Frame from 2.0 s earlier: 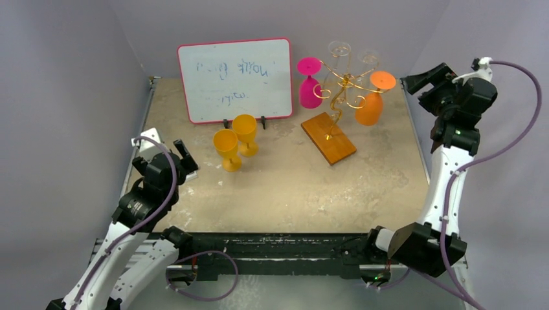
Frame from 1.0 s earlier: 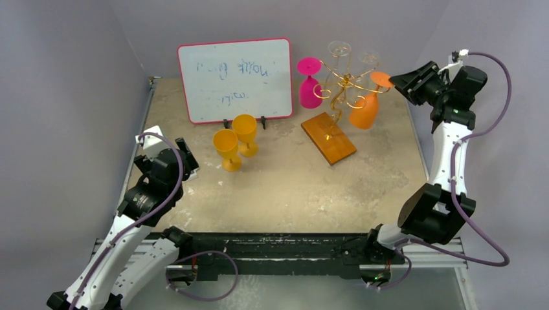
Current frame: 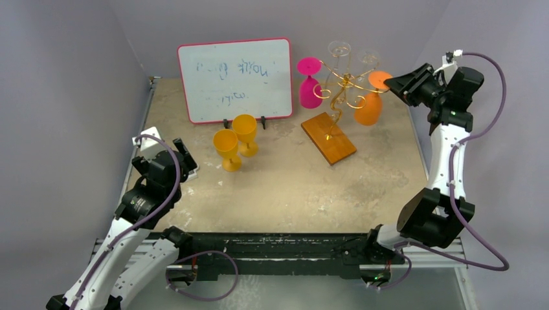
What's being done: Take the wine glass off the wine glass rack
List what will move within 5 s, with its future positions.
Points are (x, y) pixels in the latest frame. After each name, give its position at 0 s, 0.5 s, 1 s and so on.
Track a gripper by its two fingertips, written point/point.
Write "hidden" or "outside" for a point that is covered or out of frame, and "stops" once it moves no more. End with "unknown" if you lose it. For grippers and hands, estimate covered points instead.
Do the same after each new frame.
orange wine glass: (371, 101) (373, 100) (387, 96) (387, 96) (384, 98) (382, 99) (376, 97) (379, 92) stops
robot's right gripper: (386, 81)/(390, 86) (392, 80)/(394, 83) (395, 77)/(395, 78) (395, 78)/(395, 78) (395, 79)/(395, 79) (391, 82)/(391, 82) (386, 80)/(386, 80) (390, 73)/(390, 73) (392, 69)/(392, 69) (387, 71)/(387, 71) (392, 69)/(392, 69)

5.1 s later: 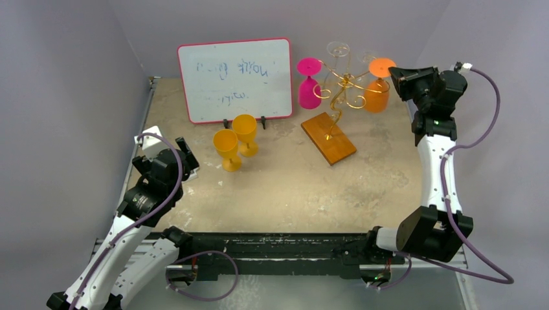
orange wine glass: (377, 88) (388, 95) (399, 101) (396, 123) (374, 148) (338, 163) (308, 174) (290, 176) (286, 172) (282, 170) (278, 168)
robot's left gripper: (159, 164)/(186, 152) (158, 164)/(186, 151) (158, 164)/(186, 151) (158, 164)/(186, 151) (161, 164)/(189, 152) (198, 159)/(223, 152) (240, 160)/(258, 157) (265, 166)/(278, 166) (280, 171)/(282, 171) stops
robot's right gripper: (392, 69)/(392, 69) (398, 69)/(398, 69) (412, 74)/(412, 74) (414, 105)/(414, 105) (367, 144)/(367, 144) (334, 160)/(334, 160) (313, 164)/(313, 164) (294, 168)/(294, 168) (291, 165)/(291, 165) (291, 170)/(293, 167) (286, 177)/(287, 176)

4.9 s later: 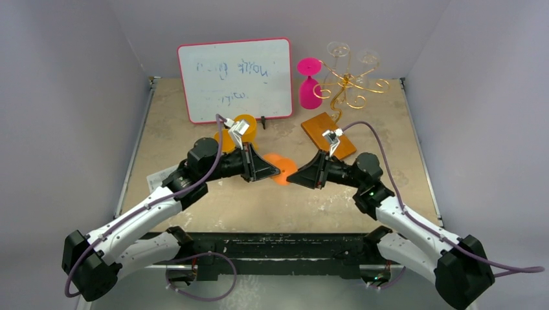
orange wine glass: (278, 168) (278, 168) (277, 167) (276, 166) (270, 165) (265, 164) (261, 163) (258, 161) (256, 163) (256, 163) (260, 166)
robot's left gripper: (279, 170)/(280, 170) (278, 170)/(279, 171) (256, 158)/(273, 160) (235, 141)/(259, 135) (236, 138)/(256, 127) (238, 139)/(257, 130) (245, 138)/(261, 131) (247, 149)/(254, 147) (244, 152)/(256, 149) (246, 153)/(247, 152) (253, 153)/(254, 153)
robot's right gripper: (287, 178)/(287, 176) (286, 178)/(286, 178) (284, 184)/(284, 184) (278, 192)/(278, 192) (273, 200)/(273, 200) (273, 191)/(273, 191) (271, 187)/(271, 187) (269, 185)/(269, 185) (270, 187)/(270, 187) (271, 187)/(271, 187) (274, 192)/(273, 182)

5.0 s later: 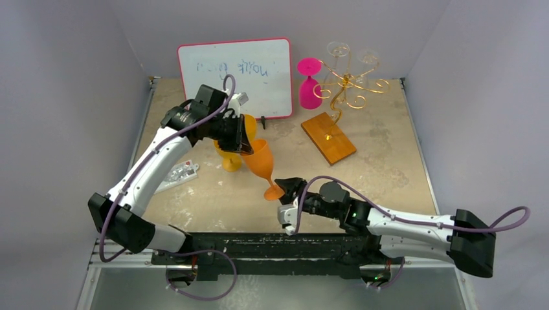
orange wine glass: (261, 166) (258, 160) (249, 173) (228, 168) (216, 171) (217, 168) (217, 168) (215, 168) (212, 168) stops
robot's left gripper: (253, 152)/(254, 152) (247, 146)/(248, 146) (232, 163)/(233, 163) (210, 162)/(211, 162) (198, 164)/(199, 163) (199, 163)/(200, 163) (198, 163)/(202, 162) (198, 163)/(199, 162) (194, 163)/(198, 162) (180, 155)/(195, 150) (160, 159)/(183, 150)
robot's right gripper: (274, 191)/(274, 182) (276, 197)/(277, 185) (287, 190)/(294, 176) (295, 175)/(307, 165) (299, 170)/(313, 165) (303, 173)/(321, 172) (309, 174)/(328, 175) (312, 174)/(330, 177) (313, 175)/(332, 178) (301, 173)/(322, 175) (267, 159)/(291, 150)

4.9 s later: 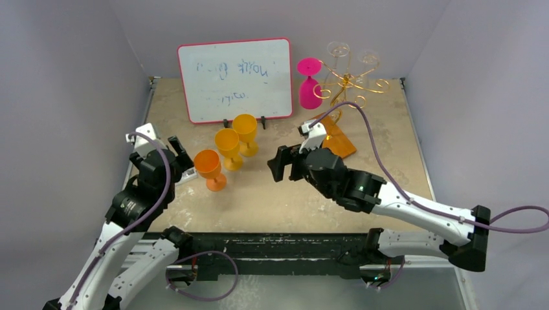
pink wine glass: (310, 86) (310, 86) (310, 86) (310, 86) (310, 86) (310, 86) (310, 86) (310, 86) (319, 84) (324, 76) (323, 80)
robot's left gripper: (161, 158)/(183, 149) (161, 162)/(184, 153) (159, 162)/(184, 151) (150, 164)/(175, 150) stops
robot's right gripper: (269, 161)/(293, 154) (261, 106)/(290, 98) (288, 52)/(317, 51) (297, 62)/(320, 64) (306, 61)/(328, 64) (312, 59)/(328, 63) (310, 63)/(322, 66) (313, 66)/(319, 68) (316, 63)/(319, 64) stops

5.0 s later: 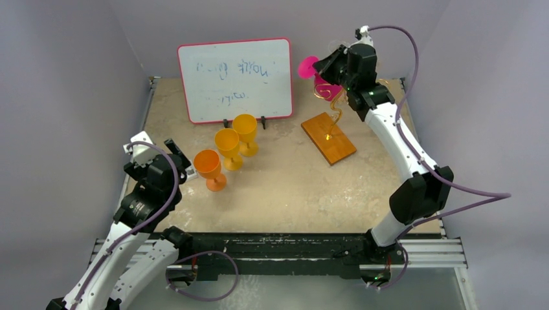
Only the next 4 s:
pink wine glass: (323, 81) (316, 80) (316, 80) (317, 80) (314, 80) (312, 79) (317, 77) (319, 82) (320, 83)
robot's right gripper: (316, 64)/(316, 64) (315, 61)/(315, 61) (317, 61)/(317, 61) (323, 59)/(323, 59) (320, 60)/(320, 60) (316, 59)/(316, 59) (323, 57)/(323, 57) (326, 62)/(326, 62) (327, 61)/(327, 61)

